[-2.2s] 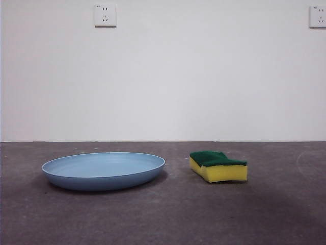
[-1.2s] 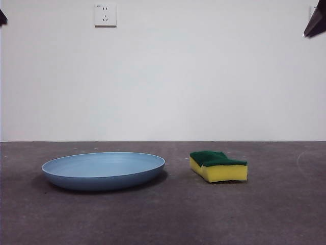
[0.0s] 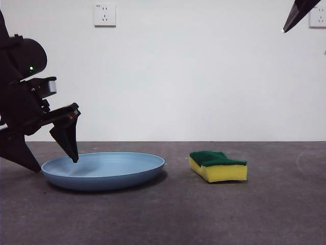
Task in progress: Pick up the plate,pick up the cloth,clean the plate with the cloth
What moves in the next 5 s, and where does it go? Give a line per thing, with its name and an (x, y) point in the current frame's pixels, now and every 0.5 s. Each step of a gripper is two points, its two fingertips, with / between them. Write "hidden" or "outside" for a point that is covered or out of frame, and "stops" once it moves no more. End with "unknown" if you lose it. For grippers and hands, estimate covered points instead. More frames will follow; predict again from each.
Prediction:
blue plate: (103, 171) (105, 168) (98, 119) (85, 75) (80, 73) (87, 100) (137, 98) (160, 90) (155, 90) (144, 96) (121, 141)
yellow and green sponge: (218, 166) (218, 166) (218, 166) (218, 166) (214, 167) (199, 98) (168, 72) (200, 88) (217, 78) (221, 52) hidden
left gripper: (76, 162)/(39, 171) (71, 159)/(53, 163) (57, 107)/(51, 106) (43, 63)/(38, 61) (38, 60)/(33, 59) (46, 83)/(41, 82) (92, 81)/(87, 80) (112, 74)/(107, 73) (109, 74)/(103, 73) (99, 79)/(94, 79) (83, 121)/(77, 120)
right gripper: (284, 32)/(325, 53) (267, 25)/(305, 52) (225, 66)/(260, 83) (202, 136)/(234, 138) (208, 163)/(222, 162) (198, 94)/(203, 94) (168, 68)/(172, 68) (196, 87)/(201, 88) (212, 79)/(217, 79) (214, 60)/(219, 60) outside

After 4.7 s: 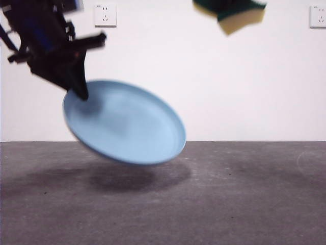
blue plate: (124, 122) (118, 157) (116, 172) stops
yellow and green sponge: (230, 11) hidden (229, 32) (220, 127) (213, 162) (212, 161) (224, 167) stops
left gripper: (86, 99)/(81, 99) (81, 140)/(73, 139) (99, 126)/(76, 129) (98, 45)/(68, 59) (89, 24)/(57, 39) (83, 28)/(51, 40) outside (45, 2)/(42, 5) (40, 9)/(38, 12) (27, 30)/(24, 34) (17, 19)/(14, 23)
right gripper: outside outside (226, 29)/(231, 29) (218, 122)/(223, 122) (204, 157)/(242, 158) (217, 61)/(257, 71) outside outside outside outside outside

